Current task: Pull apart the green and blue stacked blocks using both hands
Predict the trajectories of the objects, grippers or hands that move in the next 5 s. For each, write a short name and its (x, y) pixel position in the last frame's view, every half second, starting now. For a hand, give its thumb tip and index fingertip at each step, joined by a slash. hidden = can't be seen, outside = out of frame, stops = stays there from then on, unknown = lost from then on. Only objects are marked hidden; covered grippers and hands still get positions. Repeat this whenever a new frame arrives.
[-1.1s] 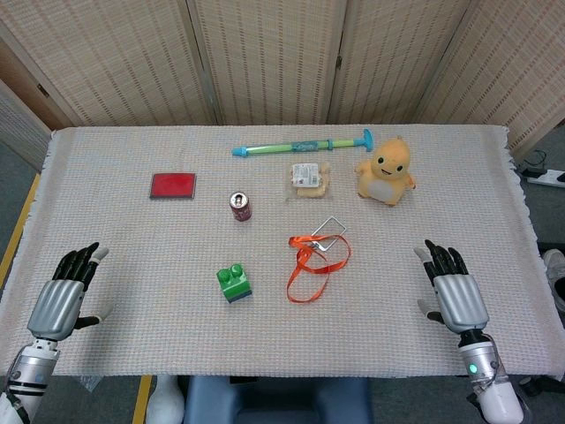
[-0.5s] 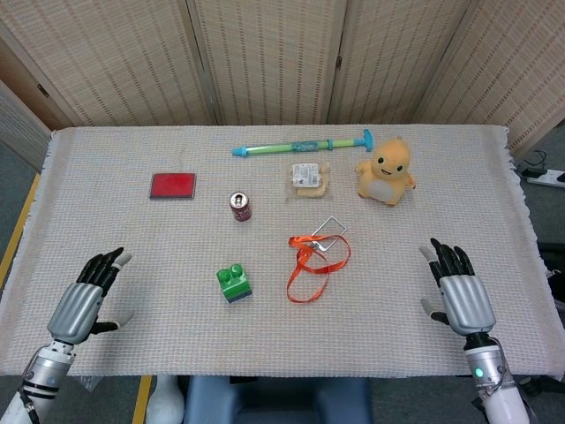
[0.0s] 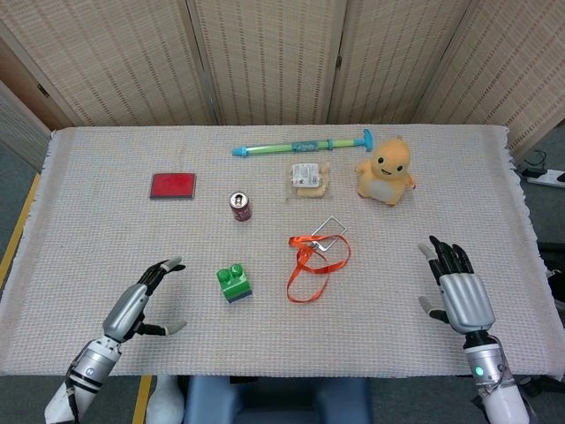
green toy block: (233, 281) (233, 281) (233, 281) (233, 281) (233, 281) (233, 281) (232, 282) (226, 278) (220, 277) (220, 276) (222, 273)
blue toy block: (236, 289) (236, 289) (236, 289) (236, 289) (236, 289) (236, 289) (236, 288) (233, 283) (230, 280) (232, 279) (235, 276)
left robot hand: (185, 322)/(181, 258) (229, 314)/(223, 251) (254, 302)/(245, 243) (252, 298)/(244, 241) (248, 298)/(241, 242) (244, 298)/(237, 243) (241, 297)/(234, 244) (234, 293)/(230, 257) (229, 293)/(225, 255) (229, 292)/(225, 253) (231, 289)/(226, 250)
right robot hand: (419, 297)/(418, 244) (429, 293)/(433, 239) (437, 287)/(444, 232) (439, 286)/(447, 231) (440, 286)/(447, 231) (438, 287)/(445, 232) (436, 289)/(442, 233) (427, 289)/(431, 234) (391, 287)/(391, 234) (331, 286)/(328, 238) (284, 290)/(277, 245)

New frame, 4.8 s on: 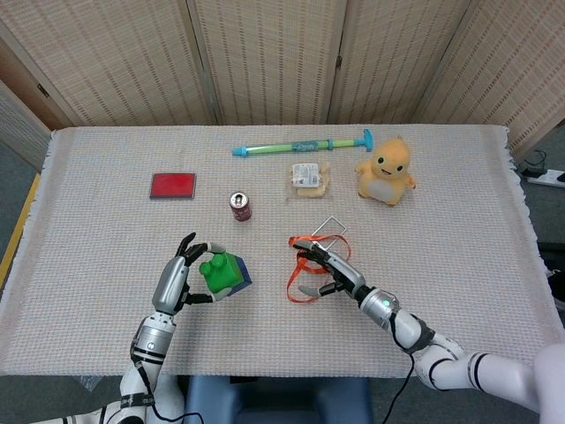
green toy block: (221, 273) (224, 272) (228, 275) (231, 278) (232, 281) (232, 280) (229, 275) (216, 268) (213, 280) (223, 289) (232, 294)
blue toy block: (234, 276) (237, 276) (242, 277) (245, 281) (246, 282) (247, 283) (250, 287) (266, 283) (305, 279) (323, 283) (325, 288)
left robot hand: (230, 289)/(225, 250) (233, 288)/(228, 249) (237, 291)/(232, 252) (239, 295)/(236, 256) (240, 299)/(237, 260) (239, 298)/(237, 259) (237, 291)/(233, 253) (224, 284)/(220, 246) (220, 295)/(216, 262) (228, 305)/(226, 271) (235, 311)/(235, 273)
right robot hand: (298, 287)/(293, 243) (261, 293)/(252, 247) (246, 295)/(237, 250) (242, 302)/(237, 255) (242, 302)/(239, 260) (243, 299)/(239, 260) (246, 302)/(246, 264) (265, 299)/(259, 265) (303, 295)/(298, 262) (324, 297)/(318, 265) (329, 304)/(318, 268)

